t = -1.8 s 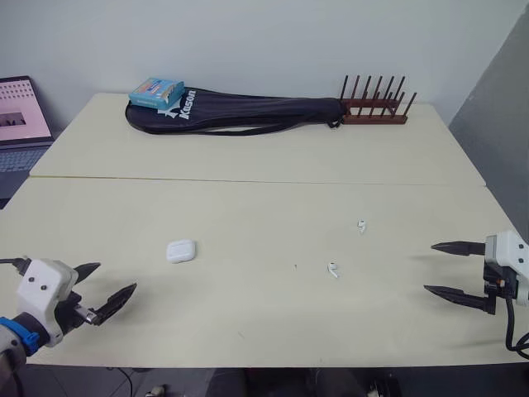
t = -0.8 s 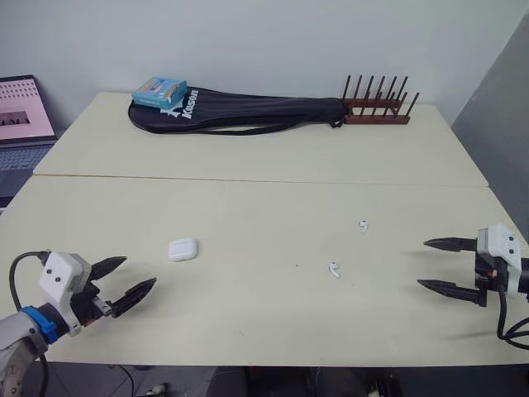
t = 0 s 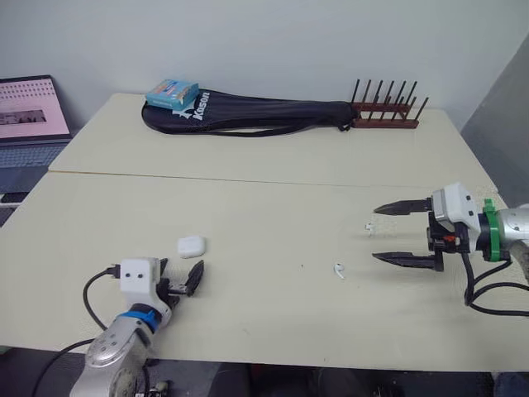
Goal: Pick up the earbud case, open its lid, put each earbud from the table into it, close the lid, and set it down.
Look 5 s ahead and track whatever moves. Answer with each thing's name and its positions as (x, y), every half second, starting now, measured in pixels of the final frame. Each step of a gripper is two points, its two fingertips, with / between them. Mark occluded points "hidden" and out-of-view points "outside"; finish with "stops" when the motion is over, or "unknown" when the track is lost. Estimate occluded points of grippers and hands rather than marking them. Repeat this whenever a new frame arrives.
white earbud case: (191, 246) (220, 250) (249, 253) (282, 256) (291, 254) (300, 251) (309, 246) (317, 241) (316, 251) (313, 256) (312, 256)
left gripper: (167, 258)/(203, 260) (203, 253)/(233, 263) (238, 247)/(263, 265) (278, 241)/(296, 269) (289, 237)/(305, 268) (300, 234)/(313, 267) (296, 235)/(307, 270) (269, 237)/(280, 272) (300, 230)/(309, 268) (309, 247)/(314, 264) (307, 246)/(312, 265)
right gripper: (374, 211)/(372, 255) (365, 213)/(362, 256) (356, 216)/(353, 258) (345, 224)/(339, 261) (331, 234)/(326, 260) (318, 243)/(313, 260) (313, 245)/(309, 256) (322, 236)/(317, 251) (320, 241)/(317, 259) (317, 248)/(315, 265) (316, 248)/(314, 265)

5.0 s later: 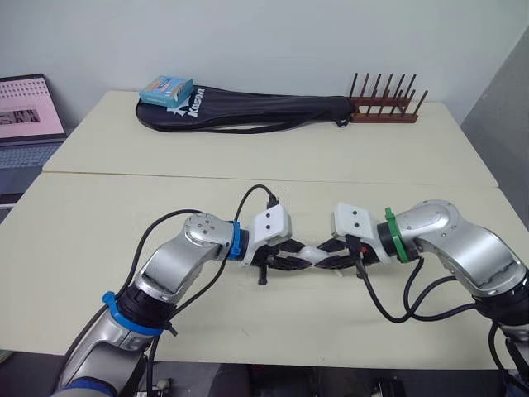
white earbud case: (312, 256) (312, 253) (312, 252) (312, 252) (313, 252) (314, 252) (314, 251) (314, 250) (306, 252) (304, 245) (305, 242)
left gripper: (307, 246)/(312, 265) (301, 246)/(306, 274) (303, 244)/(308, 263) (304, 243)/(309, 266) (305, 242)/(311, 268) (307, 241)/(312, 270) (307, 242)/(313, 264) (308, 243)/(314, 258) (298, 247)/(306, 261) (297, 244)/(306, 255) (298, 242)/(308, 253)
right gripper: (316, 248)/(314, 265) (317, 244)/(314, 261) (317, 243)/(314, 261) (317, 243)/(314, 260) (317, 243)/(315, 260) (317, 242)/(315, 260) (317, 240)/(317, 264) (317, 238)/(318, 268) (317, 226)/(320, 264) (307, 211)/(308, 250) (303, 210)/(304, 249)

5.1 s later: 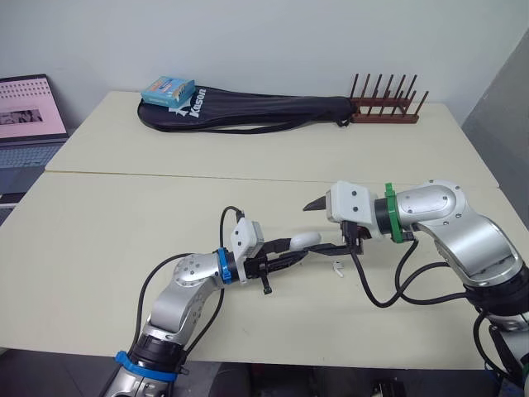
white earbud case: (305, 241) (303, 242) (304, 252) (272, 232) (253, 220) (249, 219) (249, 222) (250, 225) (251, 230) (253, 236) (256, 239)
white earbud: (338, 268) (338, 268) (338, 268) (338, 269) (337, 268) (337, 269) (338, 270) (340, 271) (366, 282) (408, 299) (417, 302)
left gripper: (298, 241)/(308, 252) (296, 242)/(305, 253) (298, 255)/(307, 266) (267, 236)/(277, 244) (249, 226)/(260, 232) (245, 226)/(256, 232) (246, 229)/(257, 234) (246, 231)/(257, 237) (247, 236)/(258, 242) (249, 243)/(259, 249) (251, 245)/(262, 251)
right gripper: (303, 210)/(303, 249) (303, 213)/(304, 251) (306, 207)/(306, 244) (379, 228)/(371, 263) (433, 253)/(418, 288) (427, 264)/(413, 294) (391, 265)/(380, 285) (354, 266)/(347, 277) (361, 277)/(360, 286) (398, 296)/(402, 306) (405, 291)/(412, 313)

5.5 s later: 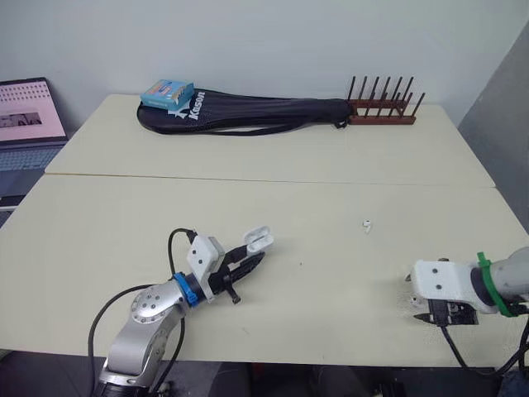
white earbud case: (259, 241) (259, 241) (260, 241) (268, 230) (276, 219) (281, 210) (274, 211) (267, 212) (261, 213) stops
white earbud: (417, 302) (417, 302) (415, 300) (367, 267) (318, 235) (278, 209) (271, 212) (264, 216) (258, 219) stops
left gripper: (254, 246)/(264, 253) (254, 246)/(264, 253) (255, 247)/(267, 254) (264, 236)/(275, 244) (272, 225)/(283, 234) (277, 217)/(289, 226) (270, 217)/(282, 225) (263, 217)/(274, 224) (257, 218)/(268, 224) stops
right gripper: (405, 280)/(413, 316) (407, 287)/(413, 316) (408, 296)/(410, 305) (362, 262)/(361, 271) (316, 228)/(312, 237) (290, 204)/(283, 213) (342, 219)/(332, 230) (394, 234)/(381, 246) (429, 243)/(411, 256) (398, 223)/(370, 240) (380, 219)/(351, 226)

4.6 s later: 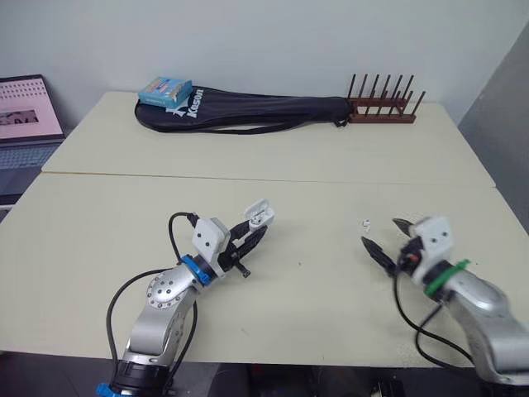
white earbud case: (260, 215) (261, 214) (261, 215) (262, 222) (262, 231) (261, 232) (264, 234) (266, 235) (267, 235) (269, 231) (274, 224)
white earbud: (256, 221) (259, 219) (259, 220) (260, 228) (259, 237) (258, 238) (261, 240) (263, 241) (265, 241) (266, 237) (270, 230)
white earbud: (366, 225) hidden hidden (357, 242) (409, 310) (407, 305) (408, 306) (409, 306) hidden (369, 265) (348, 247)
left gripper: (255, 220)/(267, 226) (257, 219)/(269, 225) (257, 220)/(269, 226) (258, 227)/(270, 233) (258, 237)/(269, 242) (257, 237)/(269, 243) (259, 239)/(271, 245) (261, 240)/(273, 247) (262, 240)/(275, 247) (264, 236)/(276, 243) (269, 229)/(281, 236)
right gripper: (392, 219)/(361, 237) (377, 219)/(348, 223) (369, 223)/(361, 225) (355, 239)/(350, 246) (399, 307)/(404, 318) (396, 302)/(405, 317) (397, 296)/(408, 316) (398, 290)/(412, 316) (391, 285)/(405, 310) (371, 268)/(377, 282) (344, 241)/(345, 252)

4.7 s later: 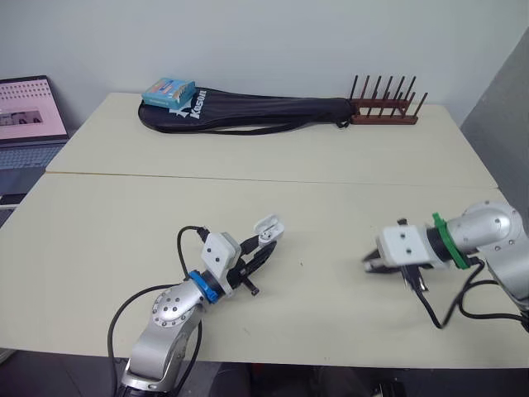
white earbud case: (269, 230) (276, 221) (283, 211) (284, 209) (284, 209) (306, 232) (307, 235) (307, 239) (308, 242) (299, 244) (292, 246)
white earbud: (266, 236) (273, 226) (280, 217) (281, 215) (282, 214) (301, 235) hidden hidden hidden hidden hidden
white earbud: (369, 265) (335, 235) (300, 205) (292, 203) (292, 208) (313, 232) hidden hidden hidden hidden hidden
left gripper: (264, 235)/(277, 241) (272, 226)/(284, 232) (279, 217)/(292, 223) (280, 215)/(293, 222) (280, 215)/(293, 222) (299, 237)/(311, 247) (302, 240)/(311, 248) (305, 242)/(312, 249) (308, 244)/(312, 251) (255, 252)/(263, 272) (212, 258)/(224, 289)
right gripper: (363, 261)/(366, 271) (331, 229)/(330, 239) (299, 197)/(294, 206) (293, 192)/(283, 211) (293, 195)/(279, 225) (369, 198)/(354, 227) (361, 218)/(350, 238) (353, 237)/(347, 249) (345, 256)/(344, 260) (354, 242)/(353, 265) (362, 231)/(360, 269)

